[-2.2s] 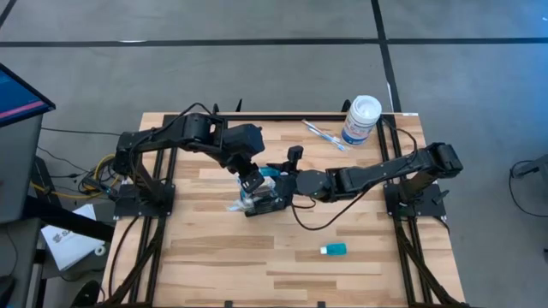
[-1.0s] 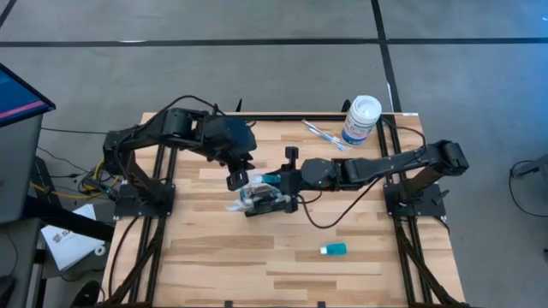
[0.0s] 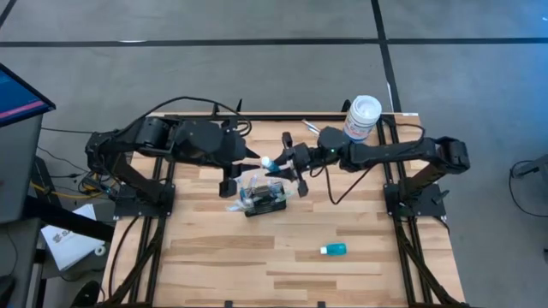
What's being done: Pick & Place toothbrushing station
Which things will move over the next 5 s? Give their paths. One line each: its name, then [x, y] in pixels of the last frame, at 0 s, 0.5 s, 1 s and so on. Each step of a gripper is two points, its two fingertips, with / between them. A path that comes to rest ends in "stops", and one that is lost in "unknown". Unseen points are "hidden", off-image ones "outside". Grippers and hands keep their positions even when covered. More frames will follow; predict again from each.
small teal mouthwash bottle: [271, 165] [270, 168] [269, 169] [268, 172] [267, 174] [266, 175] [267, 175] [267, 175] [267, 175] [267, 178] [266, 181]
robot's left gripper: [259, 158]/[259, 166] [265, 152]/[265, 161] [265, 152]/[266, 159] [266, 162]/[266, 169] [263, 171]/[263, 177] [258, 171]/[259, 182] [265, 172]/[266, 183] [265, 171]/[266, 179] [265, 174]/[265, 178] [260, 179]/[261, 184] [259, 179]/[260, 183]
robot's right gripper: [265, 176]/[263, 171] [263, 176]/[261, 172] [262, 177]/[261, 173] [261, 180]/[260, 176] [261, 182]/[260, 178] [261, 181]/[260, 177] [261, 181]/[260, 178] [261, 182]/[260, 178] [261, 182]/[260, 178] [269, 183]/[267, 176] [280, 171]/[277, 165]

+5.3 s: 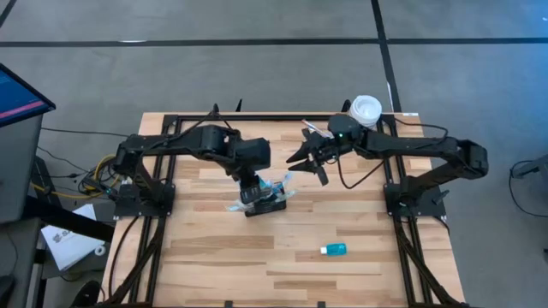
small teal mouthwash bottle: [266, 183] [272, 185] [274, 186] [273, 191] [272, 192] hidden hidden hidden hidden hidden hidden
robot's left gripper: [256, 181]/[257, 185] [258, 190]/[259, 194] [260, 188]/[261, 192] [257, 193]/[258, 198] [258, 196]/[260, 200] [258, 198]/[260, 203] stops
robot's right gripper: [288, 169]/[286, 163] [296, 169]/[295, 163] [298, 170]/[297, 164] [311, 159]/[310, 153] [324, 156]/[323, 149] stops

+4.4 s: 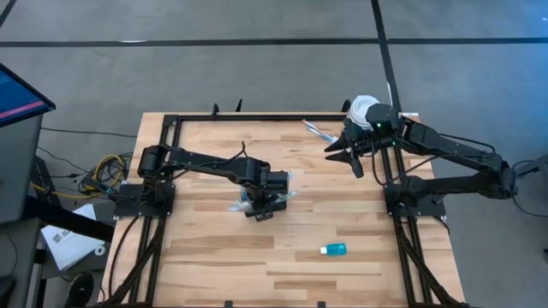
robot's left gripper: [260, 200]/[261, 206] [260, 200]/[262, 206] [260, 200]/[262, 207] [261, 199]/[263, 206] [261, 194]/[262, 201] [266, 184]/[268, 191] stops
robot's right gripper: [325, 158]/[324, 152] [325, 158]/[324, 152] [325, 158]/[324, 152] [325, 158]/[324, 152] [325, 158]/[324, 152] [333, 182]/[332, 176] [347, 216]/[346, 211] [352, 235]/[351, 228] [346, 253]/[345, 246] [342, 257]/[340, 250] [342, 258]/[340, 251]

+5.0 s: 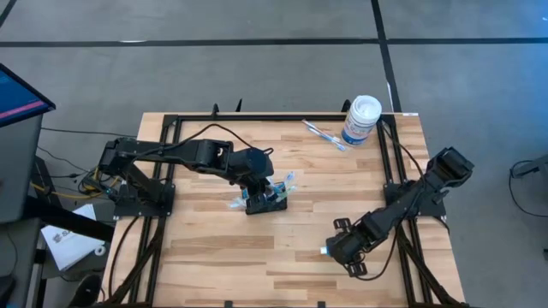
robot's right gripper: [342, 258]/[340, 251] [342, 260]/[339, 247] [341, 257]/[337, 244] [342, 255]/[339, 242] [341, 251]/[339, 243] [342, 252]/[339, 241] [344, 250]/[342, 240] stops

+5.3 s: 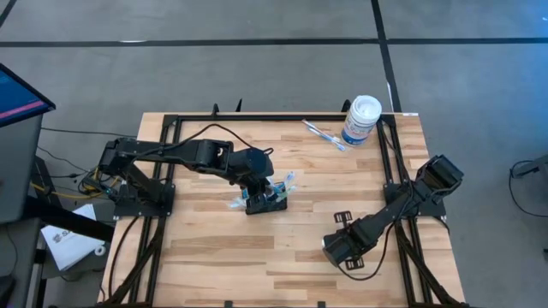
small teal mouthwash bottle: [335, 243] [337, 242] [332, 229] [327, 214] [319, 204] [312, 205] [310, 204] [309, 203] [310, 204] [308, 204] [323, 215]
robot's left gripper: [269, 185]/[270, 191] [269, 185]/[270, 191] [269, 185]/[270, 191] [270, 185]/[271, 191] [278, 191]/[277, 198] [287, 196]/[285, 203] [291, 196]/[289, 203] [296, 193]/[295, 201] [299, 192]/[297, 205] stops
robot's right gripper: [344, 242]/[344, 241] [346, 241]/[346, 241] [341, 230]/[341, 230] [337, 215]/[337, 214] [329, 206]/[329, 206] [323, 207]/[323, 207] [318, 203]/[318, 203] [318, 204]/[318, 204] [319, 204]/[319, 204] [318, 204]/[318, 204] [323, 209]/[323, 208]

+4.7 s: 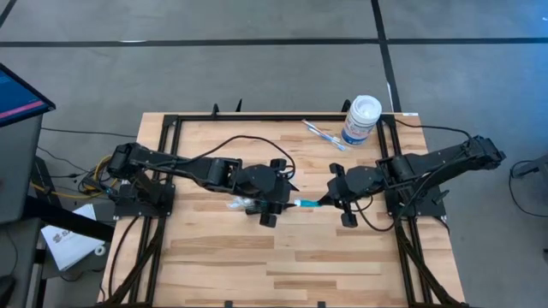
small teal mouthwash bottle: [307, 204] [334, 223] [342, 242] [342, 242] [342, 242] hidden hidden hidden hidden hidden [320, 213]
robot's right gripper: [318, 204]/[318, 204] [329, 210]/[329, 210] [346, 219]/[346, 219] [351, 238]/[350, 237] [352, 248]/[350, 235] [350, 250]/[347, 236] [349, 246]/[347, 236] [349, 245]/[347, 236] [346, 239]/[345, 232] [340, 229]/[339, 222] [324, 220]/[323, 212]

